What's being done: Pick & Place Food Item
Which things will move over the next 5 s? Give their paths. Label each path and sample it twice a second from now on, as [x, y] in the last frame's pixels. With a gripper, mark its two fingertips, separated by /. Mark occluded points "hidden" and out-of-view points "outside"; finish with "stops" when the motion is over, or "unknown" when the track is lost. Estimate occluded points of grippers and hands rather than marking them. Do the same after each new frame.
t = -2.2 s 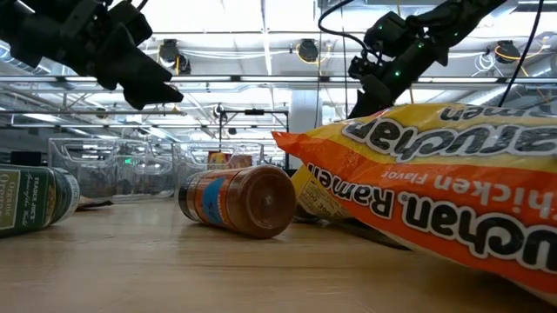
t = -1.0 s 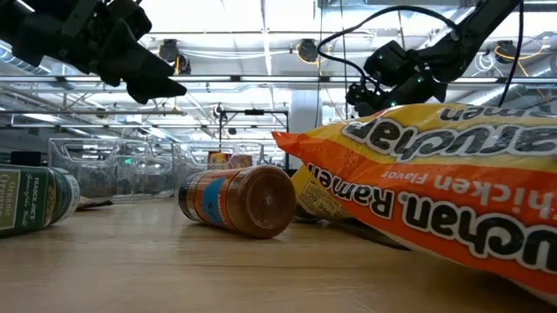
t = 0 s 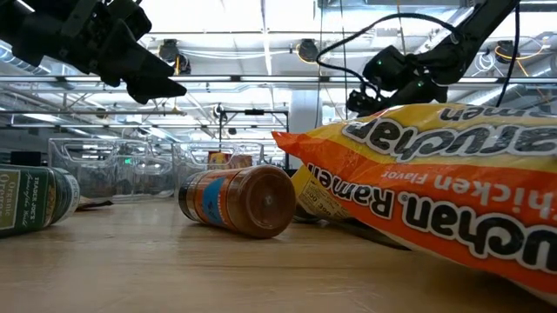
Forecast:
robot's left gripper: [187, 91]/[174, 73] [194, 77]/[184, 59] [201, 44]/[193, 26] [201, 44]/[197, 27] [175, 109]/[175, 102] [138, 131]/[132, 115] [16, 185]/[14, 172] outside outside outside outside
robot's right gripper: [339, 156]/[344, 158] [340, 95]/[345, 99] [338, 41]/[341, 52] [326, 30]/[325, 38] [304, 58]/[306, 63] [299, 64]/[301, 68] stops

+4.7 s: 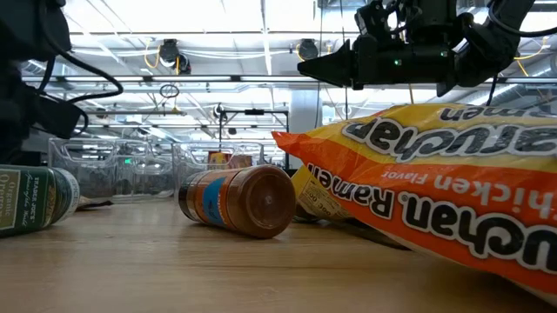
copper spoon with teal handle: hidden hidden [7, 110] [72, 91] [116, 95] [133, 128] [131, 163] [128, 179] [126, 184] [124, 188] [123, 190]
robot's left gripper: outside outside [40, 113]/[40, 113] [120, 71]/[120, 71] [146, 71]/[147, 71] [154, 109]/[155, 109] [156, 157]/[157, 158] [155, 172]/[155, 172] [154, 179]/[154, 179] [153, 179]/[155, 180] [141, 164]/[144, 166]
robot's right gripper: [299, 66]/[302, 70] [299, 67]/[302, 70] [300, 68]/[302, 72] [300, 69]/[302, 72] [300, 68]/[303, 72] [300, 71]/[302, 74] [300, 75]/[302, 78] [300, 81]/[302, 83] stops

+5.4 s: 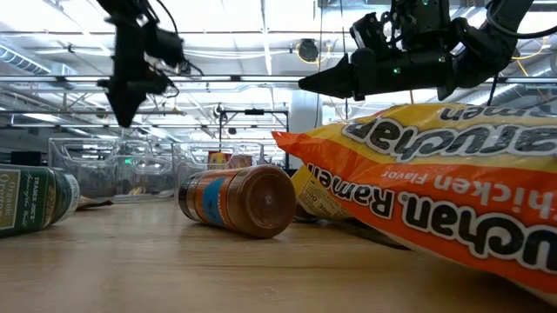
robot's left gripper: [120, 126]/[124, 127] [109, 82]/[114, 79] [91, 69]/[97, 64] [68, 126]/[76, 120] [60, 136]/[67, 129] [21, 164]/[31, 160] outside/[7, 184] outside/[8, 182] outside outside/[18, 204] outside

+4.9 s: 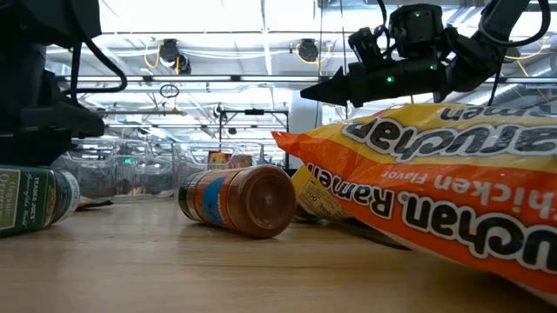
fork with teal handle: hidden hidden hidden hidden [57, 66] [86, 91] [114, 117] [138, 143] [127, 162] [133, 174] [136, 187]
robot's left gripper: outside/[5, 221] outside outside outside [69, 73]/[71, 72] [94, 88]/[96, 88] [124, 112]/[125, 112] [139, 145]/[140, 145] [128, 161]/[130, 161] [133, 176]/[134, 176] [134, 188]/[136, 189]
robot's right gripper: [303, 92]/[307, 93] [303, 92]/[307, 94] [303, 92]/[307, 94] [303, 92]/[307, 94] [303, 92]/[307, 95] [303, 97]/[307, 99] [303, 97]/[307, 101] [303, 99]/[307, 103] stops

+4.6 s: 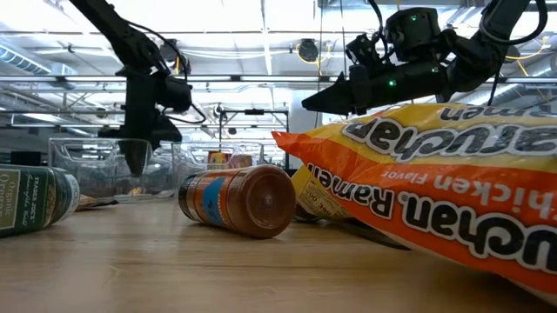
fork with teal handle: [135, 176] [137, 190] stops
robot's left gripper: [135, 176]/[137, 176] [133, 192]/[135, 192] [138, 194]/[141, 195] [133, 184]/[142, 185] [114, 128]/[123, 128] [136, 88]/[144, 83] [175, 96]/[177, 87] [180, 50]/[173, 36] [179, 35]/[172, 21] [176, 19]/[167, 4] [167, 5]/outside

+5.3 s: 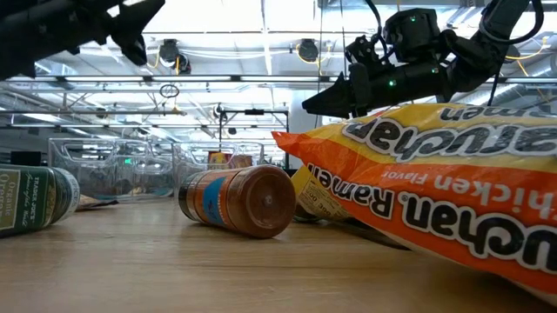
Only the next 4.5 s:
robot's left gripper: outside outside [165, 44]/[156, 17] [142, 68]/[133, 43] [125, 135]/[130, 128] [120, 182]/[128, 182] [102, 195]/[111, 198] [103, 195]/[113, 198] [96, 208]/[105, 213] [95, 213]/[96, 213]

